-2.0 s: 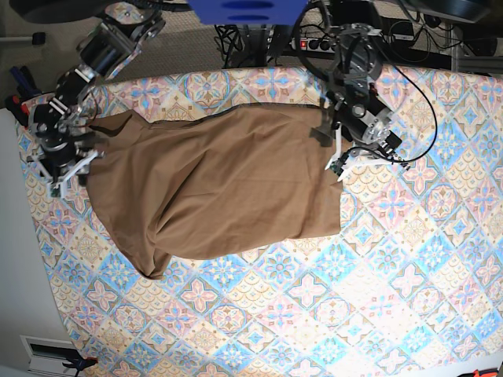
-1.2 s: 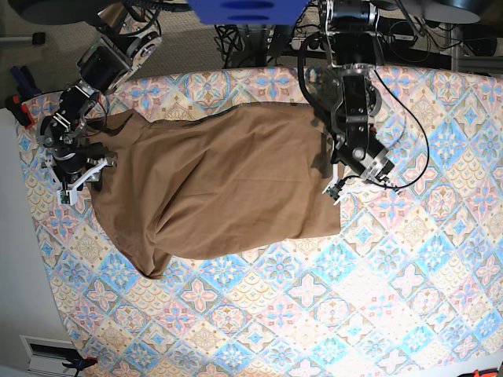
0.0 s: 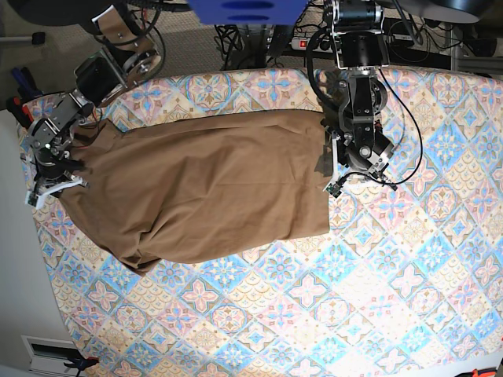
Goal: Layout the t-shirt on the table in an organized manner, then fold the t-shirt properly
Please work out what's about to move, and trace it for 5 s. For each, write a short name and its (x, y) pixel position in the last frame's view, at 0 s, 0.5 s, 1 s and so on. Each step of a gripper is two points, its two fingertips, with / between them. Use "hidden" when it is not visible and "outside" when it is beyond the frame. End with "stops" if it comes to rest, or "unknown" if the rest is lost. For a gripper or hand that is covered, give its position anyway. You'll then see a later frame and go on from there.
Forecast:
brown t-shirt: (196, 184) (183, 181) (183, 181) (183, 181) (183, 181) (183, 181) (183, 181) (183, 181) (183, 181) (183, 181) (179, 184)
robot's left gripper: (347, 158)/(338, 151) (348, 161)/(339, 155) (332, 156)/(322, 147) (298, 158)/(287, 149) (321, 150)/(303, 138) (296, 130)/(286, 121) (294, 126)/(293, 125) (294, 125)/(294, 125) (294, 125)/(294, 125) (300, 125)/(299, 125) (301, 128)/(300, 127)
robot's right gripper: (59, 180)/(58, 180) (57, 194)/(47, 189) (34, 183)/(20, 178) (43, 174)/(29, 168) (44, 172)/(30, 167) (45, 157)/(31, 151) (42, 138)/(30, 131) (58, 122)/(47, 114) (73, 119)/(63, 111) (74, 129)/(63, 122) (66, 124)/(66, 124)

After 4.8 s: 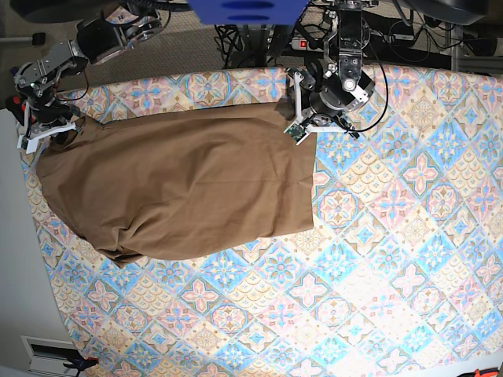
brown t-shirt: (183, 181) (172, 190) (164, 192) (160, 191) (159, 192) (156, 192) (154, 192) (149, 194) (171, 249) (192, 305) (217, 306)
robot's left gripper: (300, 125)/(299, 125) (304, 159)/(303, 158) (350, 247)/(349, 247) (311, 274)/(310, 273) (297, 194)/(289, 186) (297, 189)/(284, 180) (269, 179)/(252, 166) (245, 174)/(244, 174) (286, 297)/(286, 296) outside (321, 369)/(320, 369)
robot's right gripper: (70, 128)/(70, 128) (31, 142)/(31, 142) (21, 170)/(21, 169) (17, 217)/(16, 217) (22, 203)/(21, 203) (24, 197)/(24, 197) (26, 192)/(25, 192) (25, 195)/(24, 195) (16, 229)/(16, 229) (30, 310)/(29, 310) outside

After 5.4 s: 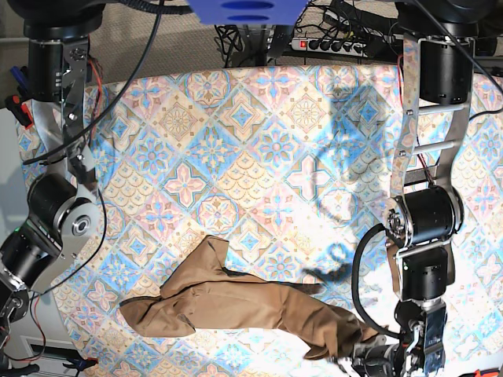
brown t-shirt: (242, 305) (240, 296) (265, 219) (314, 163) stops
robot's left gripper: (332, 371)/(331, 371) (357, 296)/(356, 295) (347, 122)/(346, 122) (404, 79)/(403, 78) (408, 87)/(407, 87) (403, 84)/(402, 84) (403, 85)/(403, 84) (403, 86)/(403, 85) (404, 91)/(403, 90) (404, 92)/(403, 91) (404, 95)/(403, 94)
robot's right gripper: outside (47, 340)/(47, 340) (84, 310)/(77, 310) (176, 285)/(170, 289) (251, 220)/(242, 232) (254, 208)/(246, 220) (250, 225)/(241, 237) (256, 218)/(248, 230) (256, 220)/(256, 220) (252, 257)/(240, 271) (257, 216)/(246, 230)

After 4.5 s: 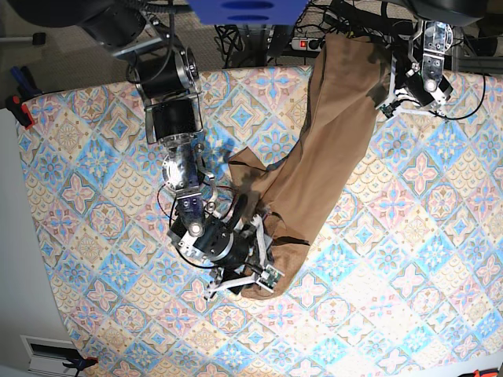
brown t-shirt: (314, 163) (314, 163) (314, 163) (314, 163) (313, 163) (300, 175) (268, 215) (229, 271) (202, 311) (191, 328) (201, 227)
robot's left gripper: (404, 92)/(403, 91) (404, 95)/(403, 94) (398, 94)/(398, 93) (398, 94)/(398, 93) (399, 93)/(399, 93) (399, 100)/(398, 99) (386, 229)/(385, 229) outside outside (407, 373)/(406, 373) (369, 228)/(368, 227)
robot's right gripper: (252, 257)/(240, 271) (257, 216)/(246, 230) (261, 226)/(250, 240) (265, 228)/(255, 242) (268, 206)/(258, 218) (249, 218)/(249, 219) (190, 304)/(189, 305) (96, 349)/(95, 349) (49, 362)/(48, 362) outside (66, 232)/(65, 232)

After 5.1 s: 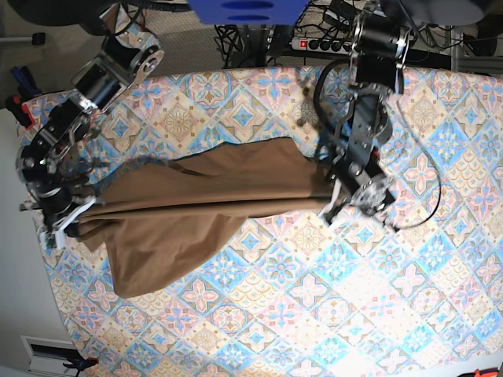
brown t-shirt: (196, 206) (178, 193) (168, 179) (165, 175) (165, 174) (165, 174) (165, 174) (168, 175) (174, 177) (185, 182) (208, 191)
robot's left gripper: (368, 208)/(367, 208) (373, 187)/(372, 186) (356, 187)/(355, 186) (356, 212)/(342, 194) (362, 213)/(335, 192) (304, 222)/(281, 201) (268, 225)/(248, 205) (248, 210)/(231, 188) (239, 201)/(238, 199) (297, 225)/(297, 225) (301, 219)/(301, 219)
robot's right gripper: (72, 220)/(71, 220) (47, 161)/(47, 161) (52, 119)/(51, 119) (65, 108)/(62, 106) (67, 111)/(57, 106) (65, 112)/(55, 108) (65, 111)/(55, 107) (65, 111)/(55, 107) (65, 110)/(55, 106) (58, 110)/(48, 106) (53, 157)/(43, 153)

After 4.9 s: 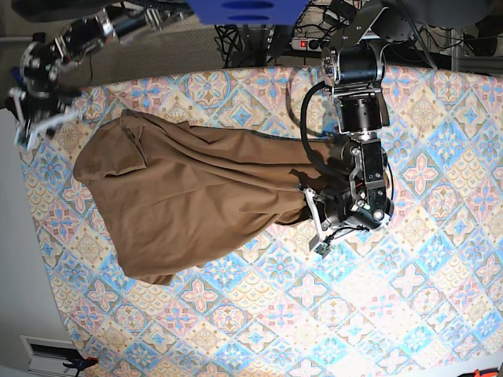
brown t-shirt: (207, 191) (208, 191) (211, 192) (225, 198) (239, 205) (248, 210) (248, 212) (237, 210) stops
robot's left gripper: (301, 219)/(301, 218) (303, 214)/(303, 214) (318, 215)/(318, 214) (345, 245)/(345, 245) (408, 252)/(407, 252) (429, 239)/(429, 240) (414, 275)/(414, 275) (386, 255)/(377, 253) (386, 254)/(376, 252) (358, 248)/(353, 245) (358, 252)/(357, 252)
robot's right gripper: (54, 124)/(44, 119) (112, 214)/(100, 215) (145, 208)/(135, 208) (151, 207)/(142, 207) (151, 201)/(142, 200) (143, 193)/(135, 192) (139, 188)/(131, 187) (102, 204)/(80, 203) (124, 184)/(106, 182) (123, 185)/(112, 184) (128, 183)/(127, 182)

